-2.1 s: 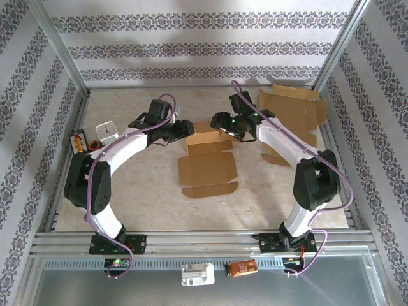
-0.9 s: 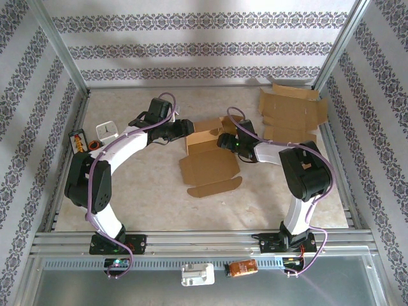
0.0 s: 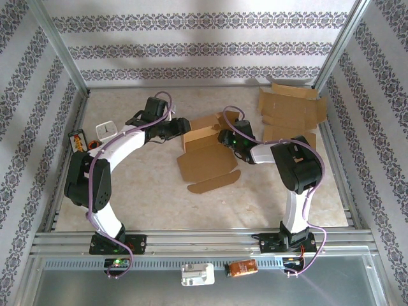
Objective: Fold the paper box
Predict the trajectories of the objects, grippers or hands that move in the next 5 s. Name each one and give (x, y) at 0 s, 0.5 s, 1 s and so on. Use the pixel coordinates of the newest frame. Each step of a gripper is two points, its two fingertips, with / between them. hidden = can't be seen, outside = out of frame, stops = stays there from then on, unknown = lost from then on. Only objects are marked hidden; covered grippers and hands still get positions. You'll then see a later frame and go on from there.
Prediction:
robot's right gripper: (221, 135)/(227, 138) (213, 136)/(218, 138) (206, 139)/(212, 141) (231, 133)/(247, 132) (232, 130)/(248, 125) (227, 129)/(238, 128) (229, 131)/(234, 132) (229, 134)/(233, 136) (224, 132)/(229, 133) (221, 137)/(226, 139) (215, 145)/(228, 148)

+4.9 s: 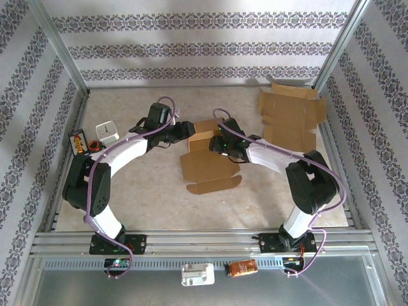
brown cardboard box: (210, 156) (211, 157) (211, 157) (211, 158) (212, 157) (215, 155) (204, 156) (194, 159) (199, 158) (203, 155) (199, 150)
robot's left gripper: (187, 134)/(195, 131) (188, 135)/(196, 132) (188, 134)/(196, 132) (188, 134)/(197, 132) (188, 134)/(196, 132) (187, 134)/(196, 132) (179, 132)/(188, 127) stops
robot's right gripper: (214, 145)/(224, 147) (229, 138)/(248, 137) (238, 144)/(247, 132) (225, 140)/(230, 129) (219, 137)/(223, 127) (220, 127)/(222, 124) (210, 141)/(215, 138) (205, 146)/(214, 141) (212, 138)/(214, 137) (212, 138)/(220, 136) (215, 136)/(221, 135)

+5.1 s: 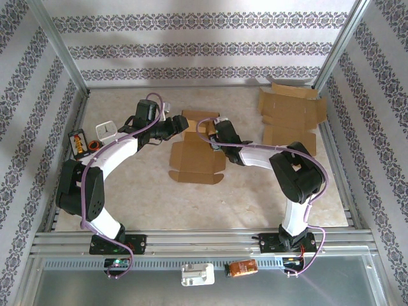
brown cardboard box: (198, 149) (201, 149) (201, 149) (203, 149) (203, 159) (203, 161) (204, 162) (209, 163) (235, 159) (243, 165) (232, 175)
robot's left gripper: (180, 130)/(189, 125) (173, 124)/(184, 118) (178, 121)/(188, 116) (180, 123)/(188, 118) (179, 133)/(186, 128) (178, 142)/(186, 137) (178, 142)/(186, 137) (176, 142)/(187, 135) (148, 118)/(167, 118) (136, 134)/(159, 140) (137, 136)/(160, 142)
robot's right gripper: (213, 137)/(222, 136) (209, 138)/(226, 133) (207, 127)/(223, 121) (210, 124)/(216, 121) (212, 130)/(213, 130) (210, 143)/(215, 141) (209, 142)/(215, 140) (212, 141)/(213, 141) (233, 119)/(233, 119) (217, 166)/(217, 165) (209, 181)/(203, 177)

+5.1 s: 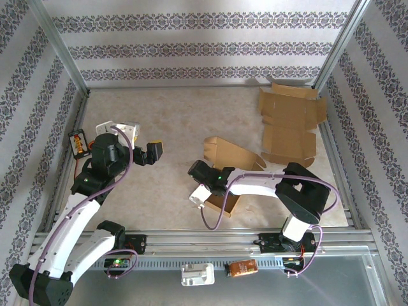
brown cardboard box: (229, 177) (229, 177) (229, 177) (218, 163) (206, 149) (196, 138) (193, 141) stops
robot's left gripper: (138, 136)/(160, 143) (145, 136)/(165, 141) (185, 168)/(194, 188) (190, 178)/(195, 200) (175, 161)/(189, 174) (146, 147)/(165, 146) (146, 149)/(165, 148) (149, 130)/(168, 134) (154, 130)/(169, 134) (160, 134)/(168, 136) (168, 134)/(171, 135)
robot's right gripper: (210, 182)/(202, 175) (203, 163)/(197, 148) (241, 178)/(261, 180) (232, 194)/(249, 202) (231, 184)/(232, 184) (210, 157)/(212, 157) (203, 151)/(217, 149) (218, 123)/(236, 119) (205, 125)/(212, 122) (210, 126)/(216, 123) (209, 128)/(210, 128)

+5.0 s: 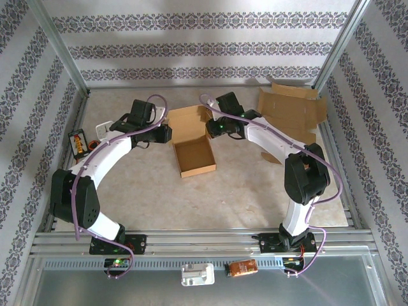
brown cardboard box: (191, 141) (191, 143) (190, 151) (187, 150) (184, 152) (182, 154) stops
robot's left gripper: (168, 134)/(171, 135) (173, 137)/(176, 137) (173, 147)/(176, 147) (173, 169)/(176, 169) (168, 171)/(174, 171) (154, 155)/(162, 154) (157, 153)/(165, 149) (164, 165)/(167, 164) (154, 159)/(164, 153) (157, 161)/(165, 157) (156, 158)/(167, 153)
robot's right gripper: (209, 128)/(210, 128) (209, 135)/(210, 135) (206, 142)/(207, 141) (209, 163)/(211, 163) (208, 170)/(218, 167) (216, 141)/(230, 141) (195, 146)/(206, 148) (195, 159)/(201, 160) (197, 151)/(210, 152) (193, 151)/(201, 153) (195, 150)/(200, 151)

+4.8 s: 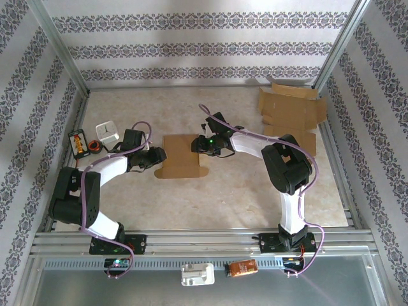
brown cardboard box: (181, 157) (186, 153) (188, 150) (191, 143) (179, 135) (176, 134) (184, 138) (193, 142) (196, 152) (197, 158) (197, 159)
robot's left gripper: (160, 160)/(166, 157) (154, 150)/(166, 144) (171, 157)/(179, 149) (176, 149)/(179, 144) (166, 142)/(169, 137) (164, 143)/(167, 137) (161, 145)/(167, 135) (125, 130)/(144, 134) (134, 152)/(153, 163) (137, 157)/(155, 168) (139, 157)/(156, 167)
robot's right gripper: (193, 151)/(200, 152) (201, 147)/(204, 149) (203, 145)/(206, 147) (210, 145)/(221, 148) (189, 167)/(194, 144) (181, 145)/(179, 130) (182, 143)/(182, 134) (200, 153)/(198, 140) (197, 161)/(196, 150) (196, 167)/(196, 152) (191, 154)/(194, 136)

